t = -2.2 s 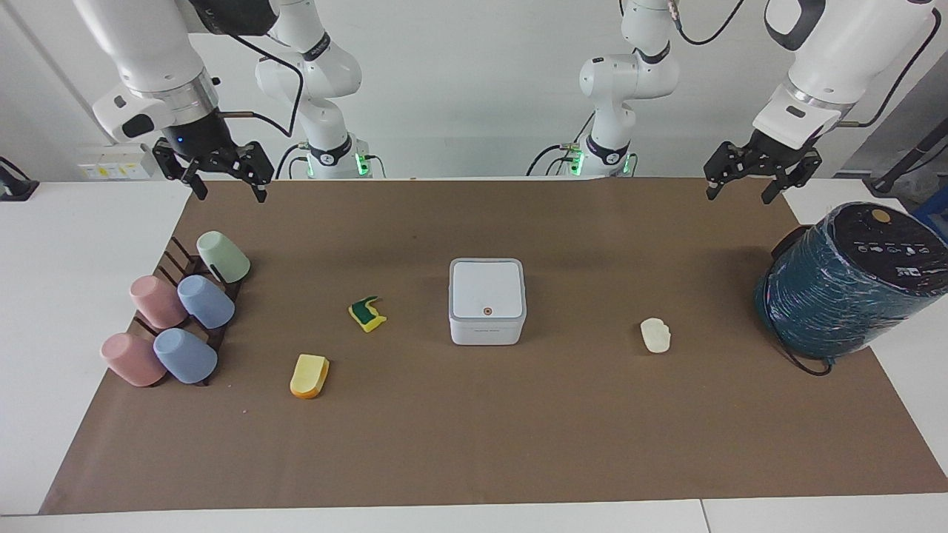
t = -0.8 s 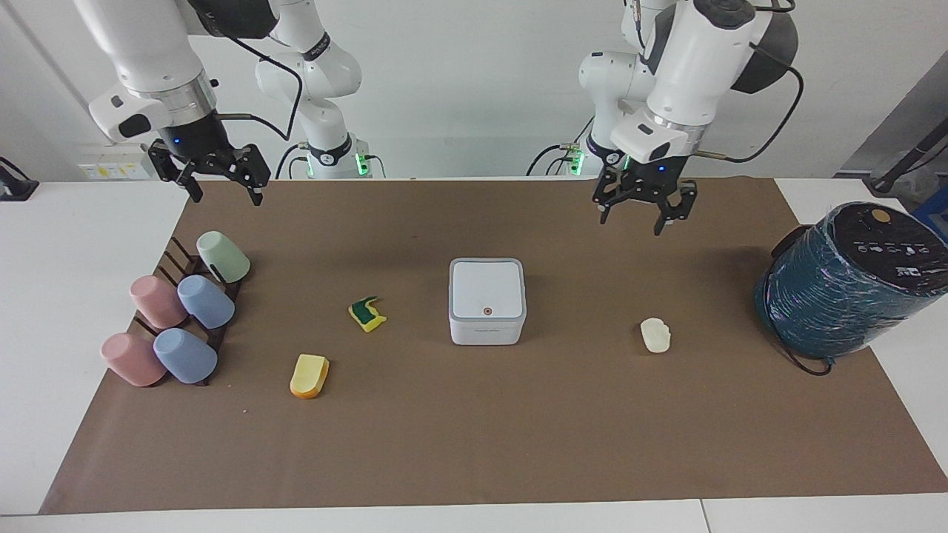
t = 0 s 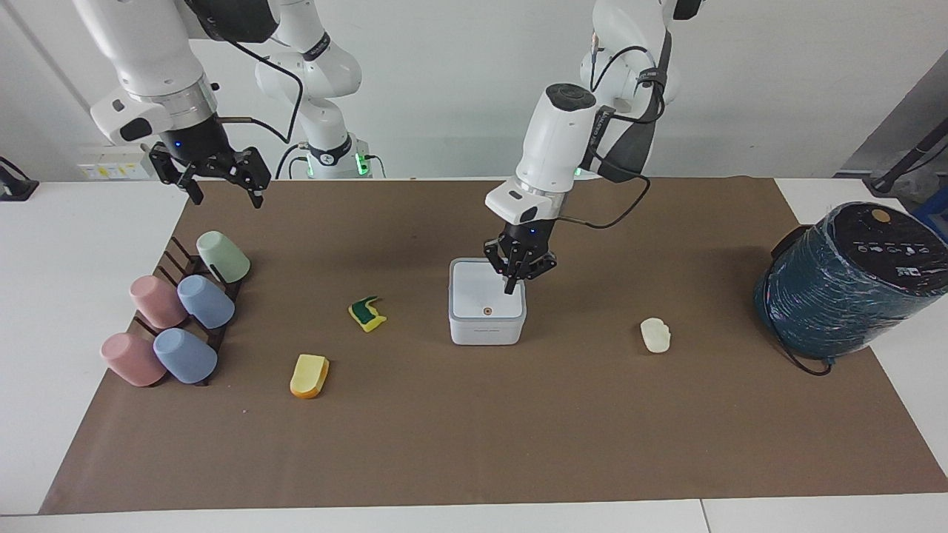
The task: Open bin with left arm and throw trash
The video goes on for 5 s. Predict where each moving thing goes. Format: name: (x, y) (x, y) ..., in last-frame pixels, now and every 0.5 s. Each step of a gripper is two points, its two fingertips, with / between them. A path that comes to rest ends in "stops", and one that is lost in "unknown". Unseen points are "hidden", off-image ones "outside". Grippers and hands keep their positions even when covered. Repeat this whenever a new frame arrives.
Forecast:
yellow-orange sponge piece: (310, 376) (310, 376) (310, 376) (310, 376) (310, 376) (310, 378) (318, 365) (403, 320) (464, 299) (477, 296) (485, 295)
off-white crumpled scrap: (655, 335) (655, 335) (655, 335) (655, 335) (655, 335) (655, 335) (658, 337) (661, 340) (641, 328) (594, 313) (552, 302)
robot's left gripper: (507, 292)/(508, 292) (491, 307)/(492, 307) (496, 295)/(497, 295) (548, 253)/(548, 253) (608, 303)/(615, 303) (643, 322)/(685, 326) (644, 344)/(675, 346) (654, 348)/(665, 349) (640, 331)/(646, 332) (589, 318)/(595, 318) (541, 304)/(547, 305)
robot's right gripper: (201, 201)/(257, 204) (201, 203)/(256, 207) (210, 225)/(264, 228) (247, 316)/(297, 315) (277, 368)/(324, 364) (295, 388)/(332, 381) (314, 370)/(321, 370) (408, 310)/(414, 310) (469, 295)/(475, 296) (480, 294)/(494, 295) (466, 285)/(507, 287)

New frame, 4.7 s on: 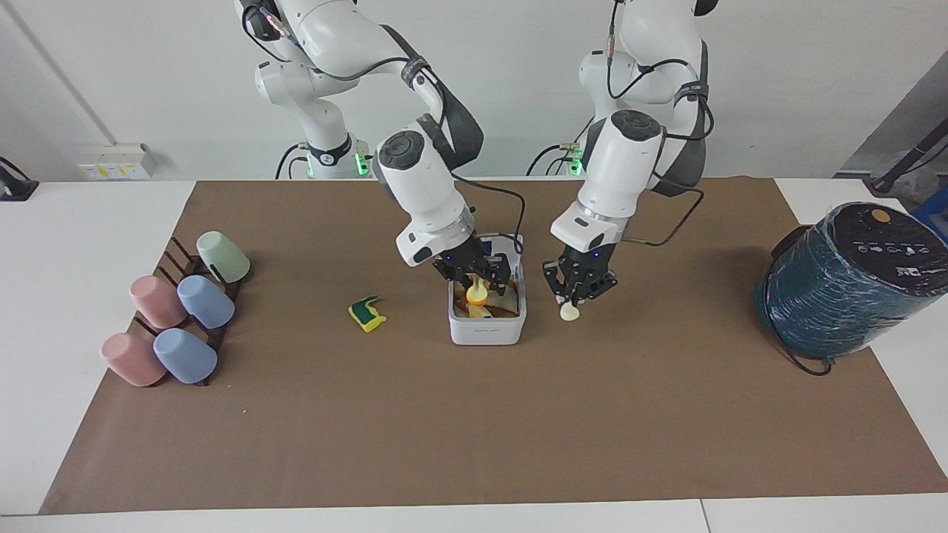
yellow-orange sponge piece: (477, 295) (490, 296) (500, 297) stops
off-white crumpled scrap: (570, 308) (540, 298) (510, 292) (484, 295) (471, 287) stops
green and yellow sponge scrap: (367, 314) (367, 314) (367, 314) (367, 314) (368, 314) (369, 313) (416, 300) (479, 287) (494, 292) stops
robot's left gripper: (565, 312)/(571, 312) (539, 303)/(545, 304) (500, 290)/(510, 293) (479, 279)/(522, 290) (535, 272)/(580, 279) (647, 251)/(695, 255) (728, 215)/(781, 219) (723, 198)/(776, 204) stops
robot's right gripper: (473, 291)/(500, 293) (453, 287)/(495, 288) (343, 312)/(389, 308) (340, 317)/(380, 302) (346, 318)/(382, 301) (361, 318)/(371, 315) (405, 290)/(407, 290) (497, 279)/(499, 279) (485, 284)/(504, 284) (446, 291)/(490, 288) (321, 286)/(372, 290)

